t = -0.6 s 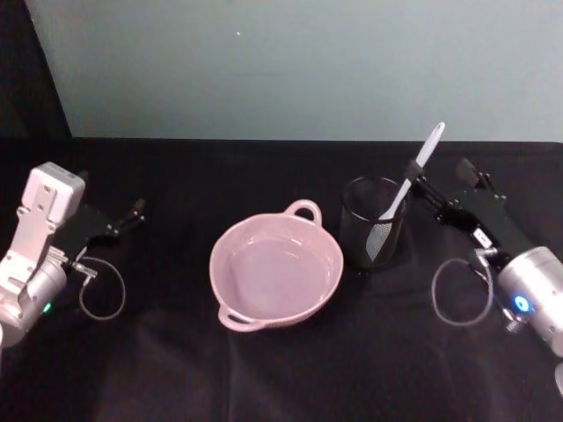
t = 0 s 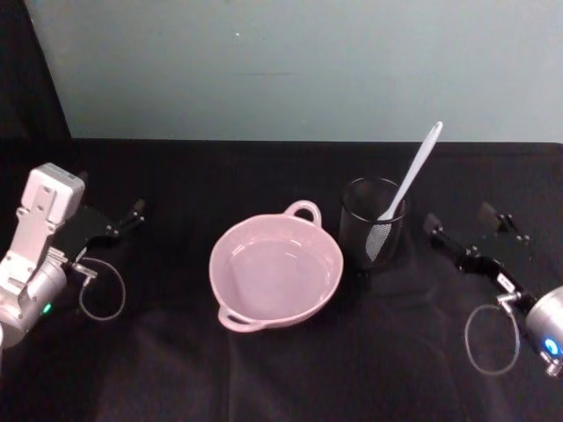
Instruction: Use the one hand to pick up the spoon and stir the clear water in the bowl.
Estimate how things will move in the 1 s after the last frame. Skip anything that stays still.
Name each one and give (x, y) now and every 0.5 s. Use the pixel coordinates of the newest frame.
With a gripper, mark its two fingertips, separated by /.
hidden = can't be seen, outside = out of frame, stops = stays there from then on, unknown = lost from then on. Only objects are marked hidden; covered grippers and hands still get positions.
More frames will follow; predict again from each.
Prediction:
robot's right gripper: (428, 222)/(479, 210) (435, 244)/(489, 231) (435, 242)/(489, 229)

